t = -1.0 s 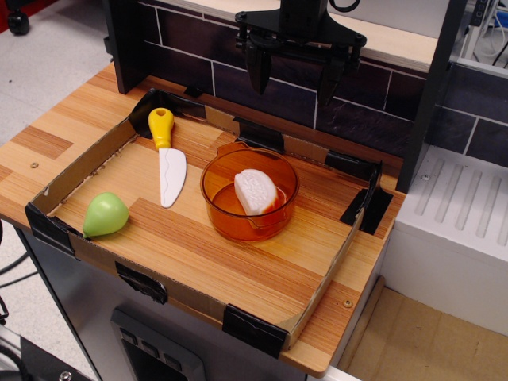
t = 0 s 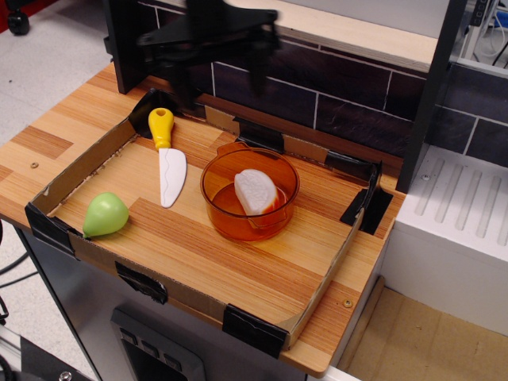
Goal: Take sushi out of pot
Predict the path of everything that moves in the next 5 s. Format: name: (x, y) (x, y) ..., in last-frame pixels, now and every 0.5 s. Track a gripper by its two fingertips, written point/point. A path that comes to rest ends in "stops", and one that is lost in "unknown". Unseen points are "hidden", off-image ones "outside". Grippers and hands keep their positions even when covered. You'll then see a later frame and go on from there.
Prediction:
white and orange sushi piece: (256, 193) (256, 193) (256, 193) (259, 192) (253, 190) (251, 175) (242, 150) (201, 212) (191, 233) (180, 242) (176, 243)
black robot gripper: (189, 109)/(259, 94) (199, 139)/(267, 123) (223, 178)/(287, 162) (226, 199)/(288, 184) (226, 208)/(279, 196) (226, 183)/(275, 172) (214, 160)/(271, 145) (174, 224)/(226, 205) (166, 246)/(213, 226) (152, 251)/(202, 231) (133, 241)/(199, 217)

